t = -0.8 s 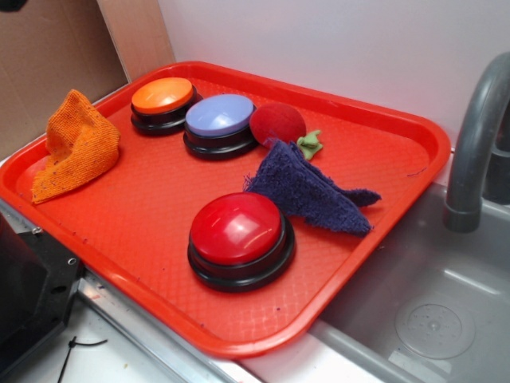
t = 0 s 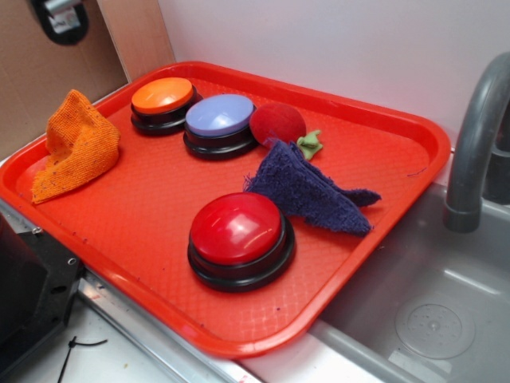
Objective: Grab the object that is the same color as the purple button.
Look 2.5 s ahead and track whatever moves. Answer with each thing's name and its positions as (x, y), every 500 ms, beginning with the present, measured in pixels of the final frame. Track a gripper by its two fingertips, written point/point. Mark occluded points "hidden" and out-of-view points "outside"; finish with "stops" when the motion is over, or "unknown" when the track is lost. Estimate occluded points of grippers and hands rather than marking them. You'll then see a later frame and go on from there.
purple cloth: (308, 190) (308, 190) (308, 190) (309, 189) (312, 188) (273, 146)
robot's right gripper: (57, 7)/(82, 32) (197, 60)/(208, 91) (288, 125)/(281, 157) (312, 162)/(292, 192) (309, 176)/(299, 191) (254, 116)/(252, 126)

